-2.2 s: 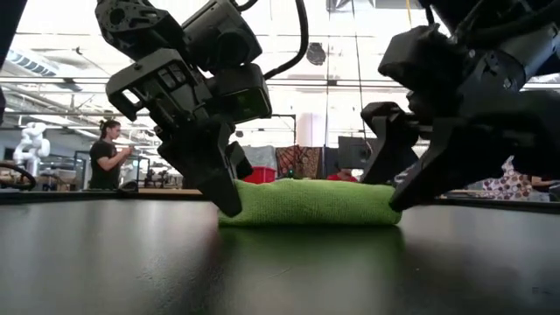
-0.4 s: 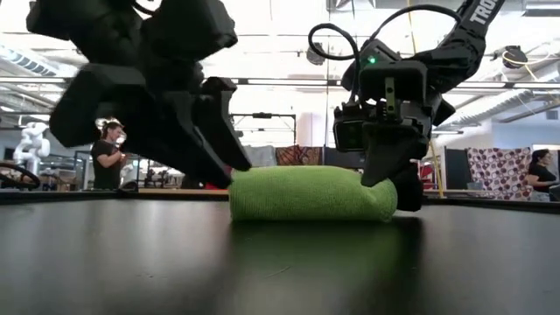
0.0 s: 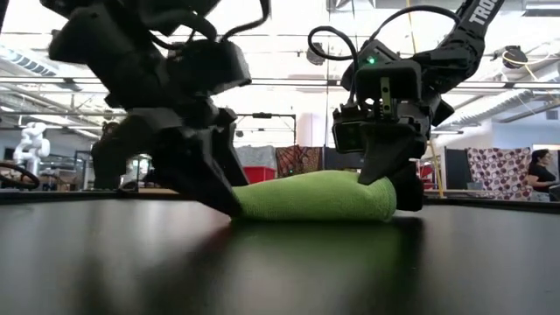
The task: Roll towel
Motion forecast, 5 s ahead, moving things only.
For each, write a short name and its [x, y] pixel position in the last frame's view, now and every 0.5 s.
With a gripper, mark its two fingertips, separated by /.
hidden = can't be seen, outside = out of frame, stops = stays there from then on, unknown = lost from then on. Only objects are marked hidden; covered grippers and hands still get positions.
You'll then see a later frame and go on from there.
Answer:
green towel: [315, 197] [320, 193] [327, 192] [324, 193] [317, 193] [310, 193] [303, 192] [310, 192] [317, 191] [321, 191] [324, 191]
left gripper: [239, 216]/[250, 196] [253, 213]/[255, 203] [258, 207]/[260, 196] [263, 190]/[259, 185] [263, 180]/[259, 178] [263, 171]/[259, 171] [263, 161]/[259, 164] [262, 174]/[264, 171] [261, 187]/[270, 178] [263, 198]/[271, 186] [266, 208]/[270, 195]
right gripper: [362, 184]/[368, 181] [357, 165]/[369, 171] [369, 111]/[361, 123] [396, 133]/[362, 140] [382, 156]/[360, 157] [367, 180]/[357, 174] [353, 203]/[354, 192] [356, 188]/[361, 183] [359, 174]/[367, 173] [366, 146]/[367, 144] [375, 111]/[363, 100]

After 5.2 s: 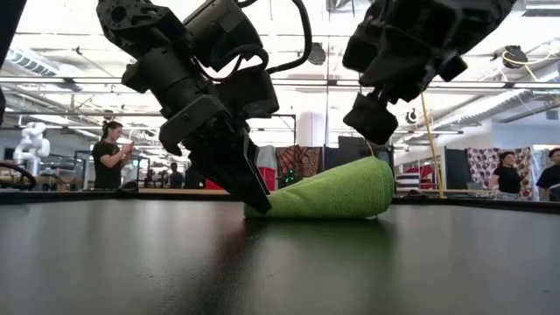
green towel: [326, 192] [324, 193] [323, 197] [321, 203] [319, 202] stops
left gripper: [267, 212]/[270, 199] [267, 209]/[270, 198] [266, 207]/[269, 197] [264, 206]/[269, 196] [228, 183]/[232, 172] [192, 160]/[195, 148] [156, 136]/[157, 124] [148, 153]/[150, 141] [142, 165]/[144, 154] stops
right gripper: [378, 96]/[361, 83] [376, 143]/[360, 142] [378, 176]/[363, 176] [382, 199]/[369, 192] [402, 170]/[394, 160] [421, 141]/[419, 127] [440, 111]/[444, 94] [439, 116]/[441, 100] [438, 121]/[438, 105] stops

